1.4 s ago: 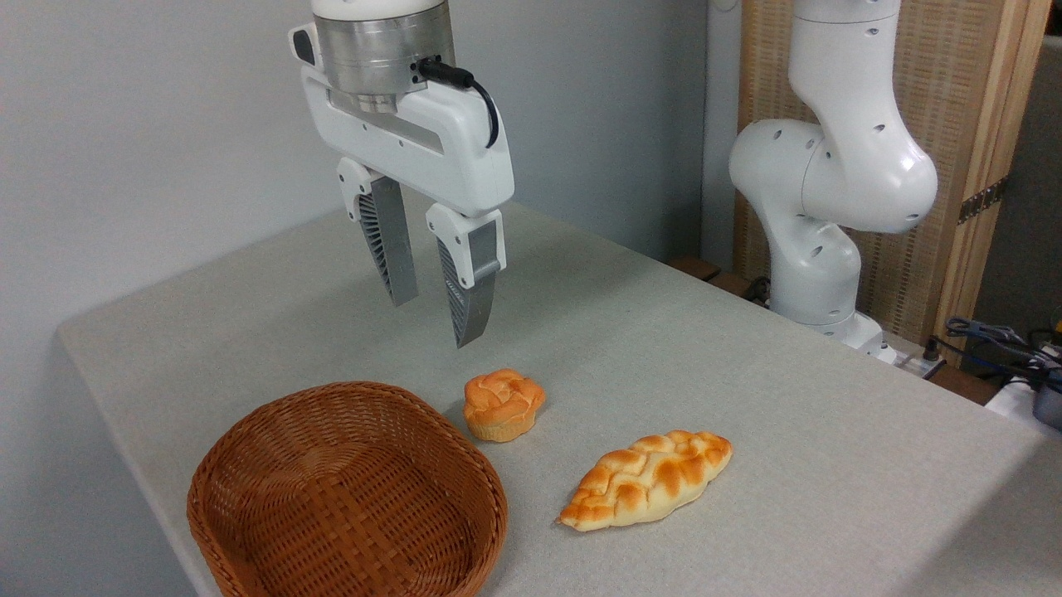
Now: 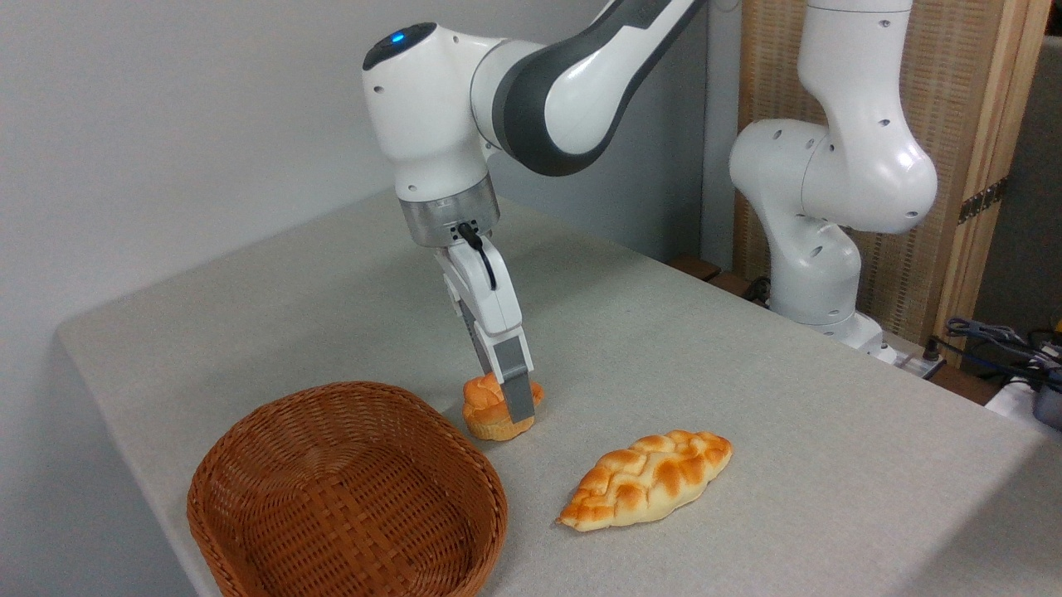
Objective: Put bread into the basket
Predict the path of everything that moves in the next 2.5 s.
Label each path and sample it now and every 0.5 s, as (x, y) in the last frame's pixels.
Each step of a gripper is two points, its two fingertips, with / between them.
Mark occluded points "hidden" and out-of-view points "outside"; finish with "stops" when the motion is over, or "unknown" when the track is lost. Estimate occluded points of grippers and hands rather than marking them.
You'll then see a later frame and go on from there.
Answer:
small round bread roll: (503, 405) (503, 409) (512, 390) (433, 390) (360, 434) (343, 493)
robot gripper: (496, 386)/(523, 420) (501, 396)/(516, 415) (512, 374)/(522, 386) (437, 371)/(445, 384) (357, 380)/(365, 404) (325, 391)/(335, 428)

